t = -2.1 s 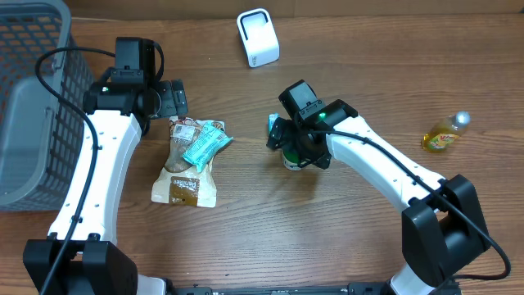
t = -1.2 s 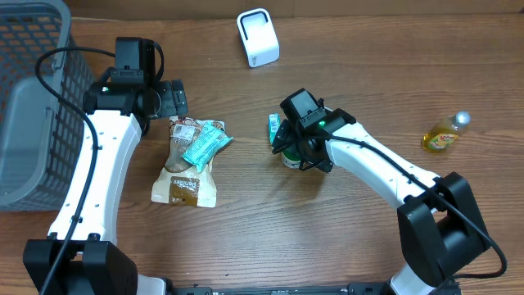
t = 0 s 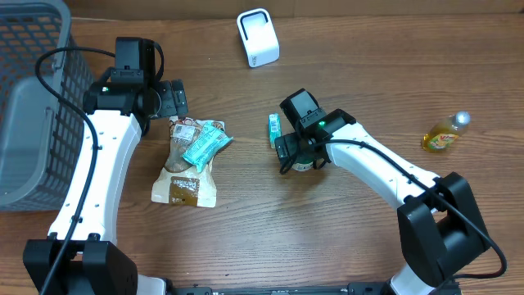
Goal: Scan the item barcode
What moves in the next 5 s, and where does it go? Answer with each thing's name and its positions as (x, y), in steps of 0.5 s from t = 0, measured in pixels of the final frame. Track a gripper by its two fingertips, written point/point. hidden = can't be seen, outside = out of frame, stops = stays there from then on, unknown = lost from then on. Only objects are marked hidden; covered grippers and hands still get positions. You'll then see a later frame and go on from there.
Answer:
white jar with green lid: (302, 157) (302, 157) (304, 157) (311, 157) (320, 155) stops
robot's right gripper: (285, 154)/(320, 144) (284, 150)/(320, 149) (288, 152)/(318, 151) (300, 155)/(328, 153) (310, 149)/(342, 150) (308, 148)/(340, 149) stops

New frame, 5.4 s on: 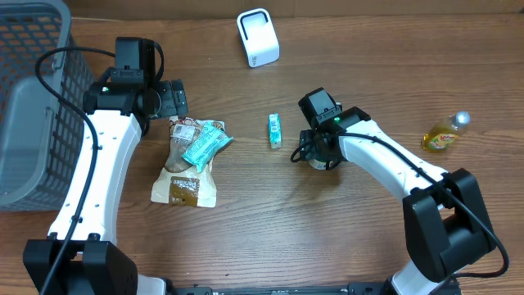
white jar with green lid: (322, 156) (322, 156) (322, 156) (322, 156) (323, 152) (314, 145) (296, 149) (281, 152) (285, 150) (310, 135) (326, 132)
robot's right gripper: (308, 151)/(337, 150) (307, 152)/(336, 151) (310, 153)/(335, 153) (308, 152)/(334, 151) (316, 155)/(338, 155) (293, 128)/(314, 132) (274, 144)/(291, 154) (268, 143)/(284, 155) (267, 142)/(283, 154) (305, 129)/(327, 133) (315, 129)/(337, 131)

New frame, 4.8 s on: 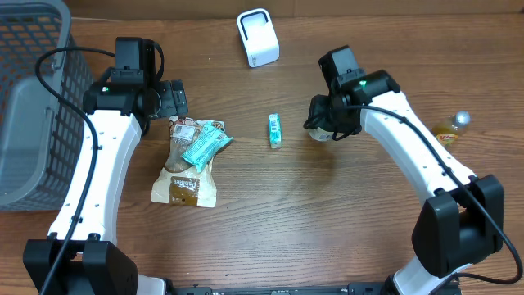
white jar with green lid: (324, 126) (327, 140) (329, 143) (331, 143) (331, 143) (331, 143) (331, 143) (332, 146) (320, 143) (307, 143) (299, 148)
robot's right gripper: (313, 122)/(336, 124) (319, 135)/(340, 138) (317, 143)/(346, 145) (314, 119)/(354, 119) (312, 130)/(348, 128) (315, 141)/(347, 138) (317, 148)/(345, 145) (319, 147)/(342, 146) (307, 130)/(330, 134) (293, 148)/(314, 157) (283, 147)/(302, 160)

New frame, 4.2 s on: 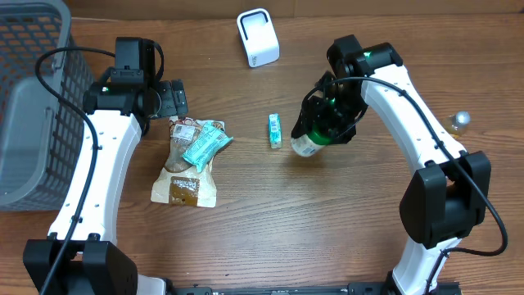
white jar with green lid: (311, 139) (304, 145) (296, 151) (295, 120) (279, 51) (251, 24) (250, 11) (255, 6) (256, 18) (258, 16) (275, 15)
robot's right gripper: (297, 137)/(318, 143) (289, 149)/(309, 160) (282, 145)/(300, 159) (281, 114)/(300, 120) (268, 49)/(285, 51) (236, 28)/(258, 22) (247, 21)/(268, 15) (249, 4)/outside (250, 28)/(270, 22) (253, 25)/(274, 19) (269, 1)/outside

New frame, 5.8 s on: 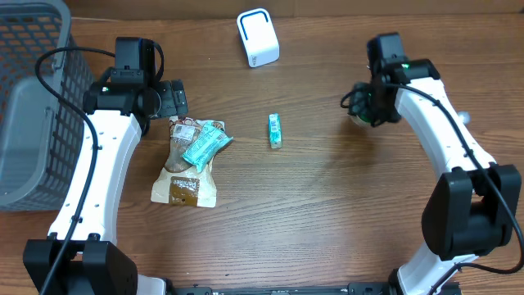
white jar with green lid: (363, 111) (367, 128) (366, 127) (366, 127) (366, 127) (373, 133) (402, 149) (402, 149) (406, 145) stops
robot's right gripper: (354, 110)/(377, 114) (358, 124)/(380, 129) (351, 120)/(387, 129) (348, 84)/(384, 91) (307, 92)/(342, 94) (329, 111)/(366, 113) (355, 120)/(393, 125) (302, 119)/(336, 124) (246, 137)/(277, 131) (269, 126)/(273, 125) (279, 121)/(279, 121)

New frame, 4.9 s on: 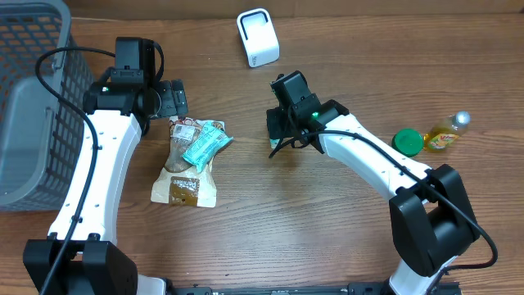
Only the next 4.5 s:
robot's right gripper: (278, 122)/(278, 122) (283, 119)/(283, 119) (283, 119)/(283, 119) (300, 116)/(300, 116) (301, 120)/(301, 120) (300, 119)/(300, 119) (298, 120)/(298, 120) (292, 123)/(292, 123) (287, 129)/(287, 129) (277, 134)/(278, 134)

